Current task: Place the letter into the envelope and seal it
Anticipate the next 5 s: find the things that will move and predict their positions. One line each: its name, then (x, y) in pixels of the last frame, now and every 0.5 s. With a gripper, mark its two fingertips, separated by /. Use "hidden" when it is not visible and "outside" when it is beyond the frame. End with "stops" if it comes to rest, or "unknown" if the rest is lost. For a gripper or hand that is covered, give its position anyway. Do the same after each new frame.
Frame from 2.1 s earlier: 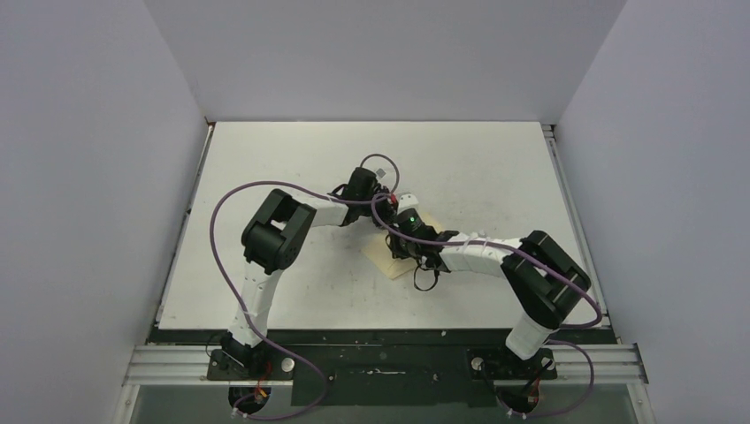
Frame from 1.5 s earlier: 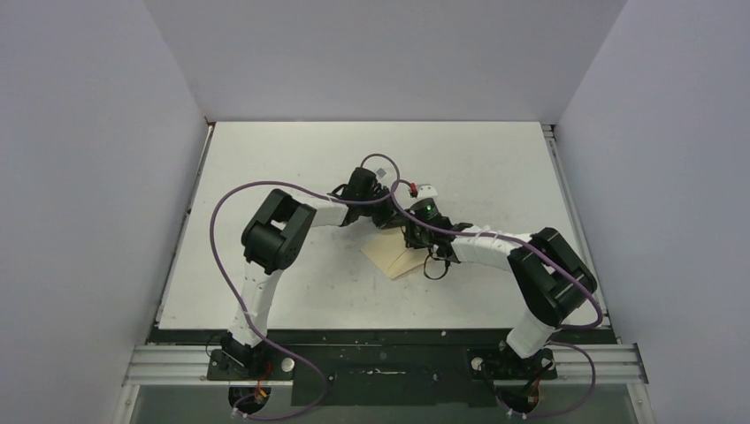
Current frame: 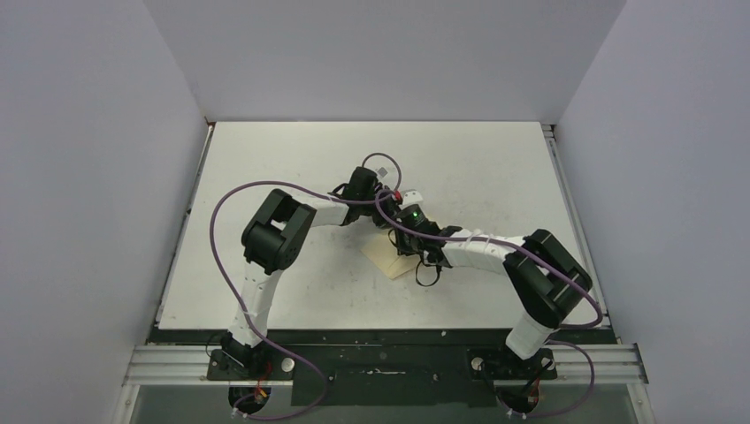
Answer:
tan paper envelope: (403, 244) (403, 244) (403, 244) (399, 248) (398, 248) (398, 248) (398, 248) (398, 248) (395, 245) (390, 241) (386, 239)
robot's left gripper: (408, 225)/(409, 224) (408, 225)/(409, 224) (408, 225)/(409, 224) (402, 228)/(406, 226) (391, 222)/(400, 214) (369, 224)/(385, 215) (365, 231)/(372, 228) (370, 255)/(375, 254) stops
robot's right gripper: (399, 245)/(406, 243) (409, 239)/(416, 237) (427, 221)/(434, 222) (461, 244)/(467, 248) (471, 239)/(474, 245) (472, 226)/(478, 246) (467, 255)/(471, 260) (432, 262)/(436, 266) (408, 256)/(411, 259) (404, 248)/(406, 251) (398, 246)/(400, 248)

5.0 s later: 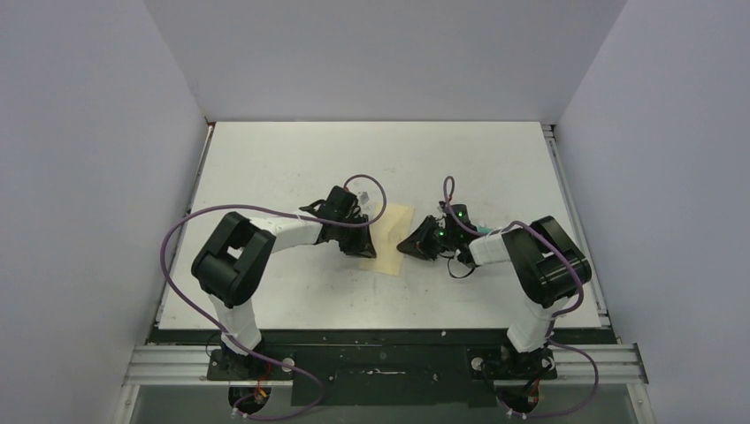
robot's left gripper: (371, 256)/(375, 255) (377, 253)/(381, 252) (391, 223)/(393, 221) (385, 234)/(388, 233) (383, 237)/(386, 236) (381, 239)/(382, 238) (381, 239)/(382, 238) (381, 239)/(382, 238) (381, 240)/(382, 238) (380, 225)/(385, 221) (381, 237)/(382, 236)
robot's right gripper: (398, 246)/(400, 249) (392, 245)/(395, 247) (391, 246)/(394, 246) (391, 246)/(395, 246) (386, 254)/(391, 253) (387, 247)/(392, 246) (381, 246)/(385, 245) (380, 245)/(383, 244) (390, 263)/(392, 262) (396, 232)/(400, 231) (384, 238)/(387, 237)

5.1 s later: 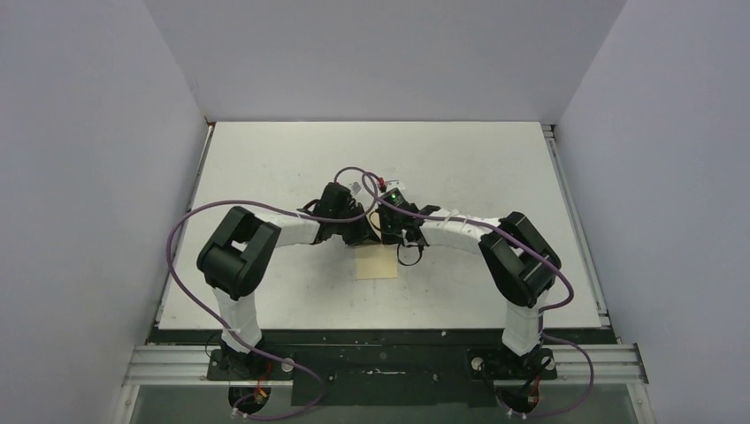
robot's left gripper: (378, 241)/(380, 240) (375, 242)/(377, 241) (376, 242)/(377, 241) (376, 242)/(377, 241) (376, 243)/(377, 242) (376, 243)/(376, 242) (376, 243)/(376, 241) (376, 241)/(378, 239) (379, 218)/(395, 213) (365, 216)/(384, 213) (361, 218)/(379, 214)
robot's right gripper: (383, 238)/(385, 238) (379, 236)/(381, 236) (373, 225)/(376, 225) (369, 216)/(375, 216) (383, 229)/(387, 228) (381, 243)/(383, 242) (385, 249)/(388, 248) (418, 231)/(421, 231) (494, 210)/(512, 224) (497, 225)/(506, 236) (492, 226)/(499, 237)

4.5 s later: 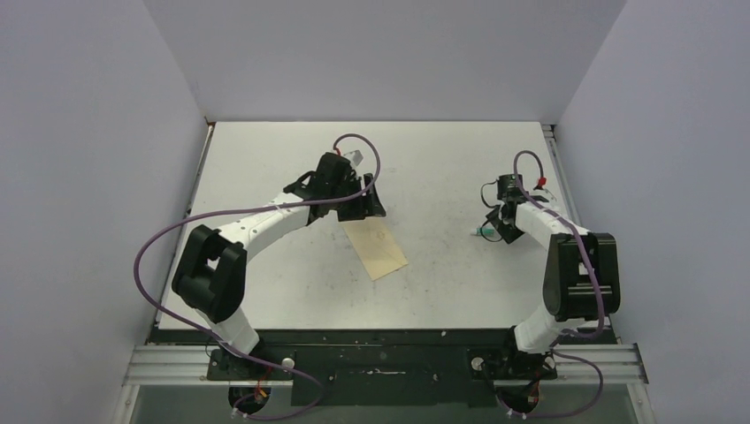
green and white glue stick: (483, 231) (483, 231) (467, 232) (450, 234) (440, 222) (436, 221) (432, 222) (432, 220) (432, 216) (430, 202) (424, 187)
robot's left gripper: (365, 216)/(384, 213) (361, 218)/(379, 214) (362, 218)/(384, 213) (406, 218)/(428, 218) (430, 232)/(440, 229) (438, 233)/(441, 232) (433, 234)/(436, 234) (435, 232)/(436, 233) (435, 226)/(437, 227) (441, 212)/(441, 212) (428, 197)/(429, 198)
robot's right gripper: (497, 225)/(506, 236) (492, 227)/(499, 237) (493, 229)/(497, 235) (457, 224)/(462, 229) (439, 214)/(445, 218) (436, 213)/(441, 217) (434, 208)/(452, 215) (431, 210)/(436, 210) (429, 203)/(433, 203) (422, 186)/(424, 184) (425, 172)/(429, 168)

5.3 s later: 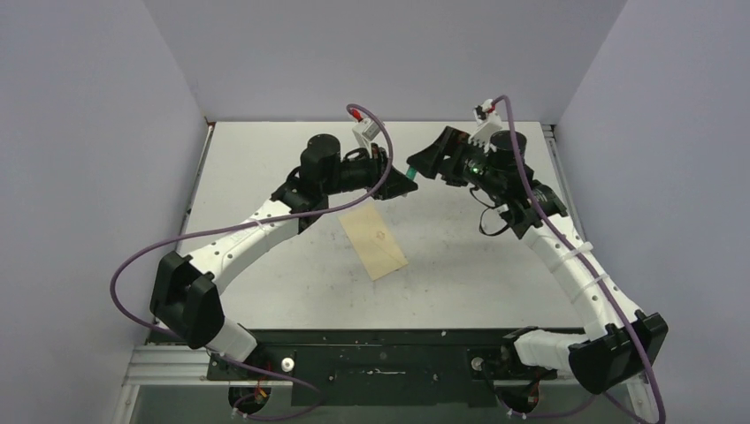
green and white glue stick: (410, 175) (403, 177) (398, 179) (399, 188) (400, 197) (395, 182) (390, 167) (389, 172) (391, 180) stops
robot's left gripper: (413, 182)/(417, 185) (397, 188)/(402, 192) (397, 187)/(402, 191) (398, 192)/(402, 195) (404, 204)/(405, 208) (396, 176)/(400, 180) (392, 175)/(396, 178) (393, 179)/(397, 182) (395, 181)/(398, 185) (400, 194)/(401, 199) (396, 184)/(399, 188)
robot's right gripper: (409, 159)/(432, 164) (406, 166)/(420, 171) (396, 166)/(407, 171) (400, 171)/(404, 172) (407, 186)/(408, 182) (394, 161)/(418, 165) (405, 145)/(423, 153) (383, 162)/(395, 165) (391, 164)/(394, 163) (398, 179)/(401, 164) (380, 162)/(396, 160)

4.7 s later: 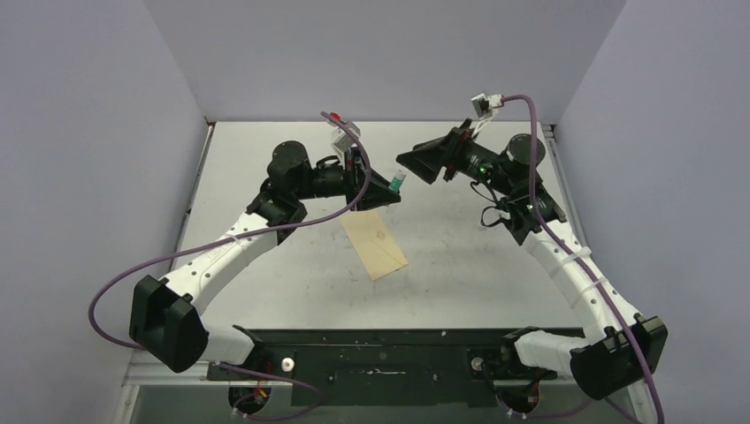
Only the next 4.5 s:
green and white glue stick: (397, 183) (391, 178) (390, 182) (391, 192) (390, 179) (387, 180) (384, 191) (384, 187) (382, 176) (378, 167)
robot's left gripper: (399, 191)/(401, 196) (394, 182)/(398, 186) (396, 189)/(398, 194) (400, 195)/(400, 200) (396, 185)/(398, 190) (393, 186)/(395, 190) (388, 177)/(391, 181) (392, 177)/(394, 178) (378, 152)/(382, 151) (377, 154)/(380, 152)
robot's right gripper: (397, 157)/(413, 147) (385, 161)/(394, 162) (387, 168)/(390, 166) (387, 175)/(395, 155) (386, 160)/(402, 157) (385, 160)/(389, 159) (379, 166)/(383, 165) (375, 163)/(393, 160) (379, 178)/(405, 167) (373, 173)/(379, 170)

